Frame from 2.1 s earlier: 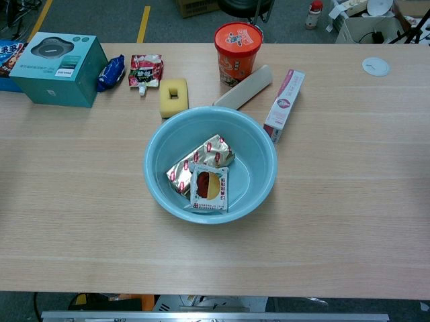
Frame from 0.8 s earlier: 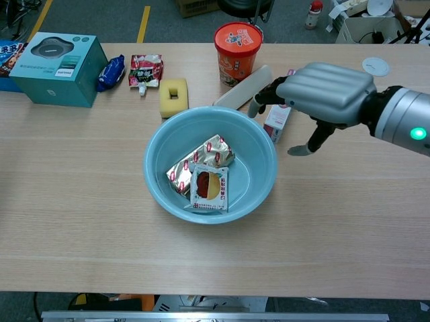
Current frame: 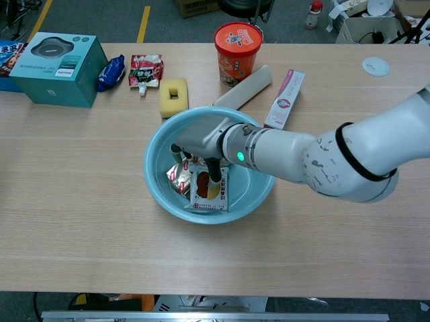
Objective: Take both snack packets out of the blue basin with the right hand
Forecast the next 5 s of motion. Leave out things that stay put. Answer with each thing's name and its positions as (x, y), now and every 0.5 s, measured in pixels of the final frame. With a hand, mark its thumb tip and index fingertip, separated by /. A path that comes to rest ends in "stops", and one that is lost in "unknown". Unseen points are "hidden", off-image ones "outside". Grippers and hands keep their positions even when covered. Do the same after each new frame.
white biscuit packet: (209, 189) (209, 189) (216, 193) (220, 192) (211, 168) (244, 86) (257, 84) (257, 110) stops
blue plastic basin: (210, 165) (210, 165) (212, 168) (216, 172) stops
pink and white box: (284, 106) (284, 106) (284, 106) (284, 106) (284, 106) (284, 106) (286, 107) (296, 111) stops
five-fingered robot hand: (212, 186)/(180, 162) (222, 188)/(187, 172) (228, 192)/(203, 176) (226, 186)/(208, 174) (226, 162)/(214, 152) (266, 80)/(257, 68) (270, 75)/(260, 58) (251, 91)/(223, 58) (245, 155)/(195, 124) (232, 184)/(183, 158) (225, 187)/(180, 163)

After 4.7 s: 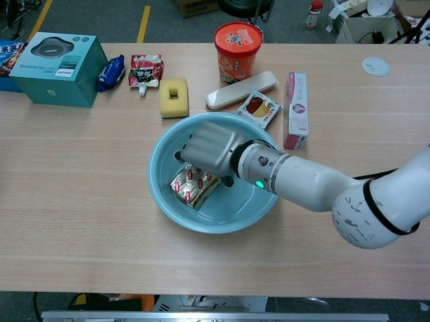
silver foil snack packet: (204, 174) (204, 174) (205, 179) (205, 178) (204, 179) (205, 177) (210, 174) (213, 118) (233, 81) (252, 74) (258, 84)
five-fingered robot hand: (227, 186)/(180, 161) (224, 188)/(180, 165) (226, 191)/(185, 170) (222, 190)/(187, 173) (217, 190)/(188, 175) (217, 187)/(191, 173) (222, 182)/(197, 168) (226, 126)/(206, 107) (248, 87)/(231, 68) (269, 80)/(253, 61) (281, 74)/(256, 34)

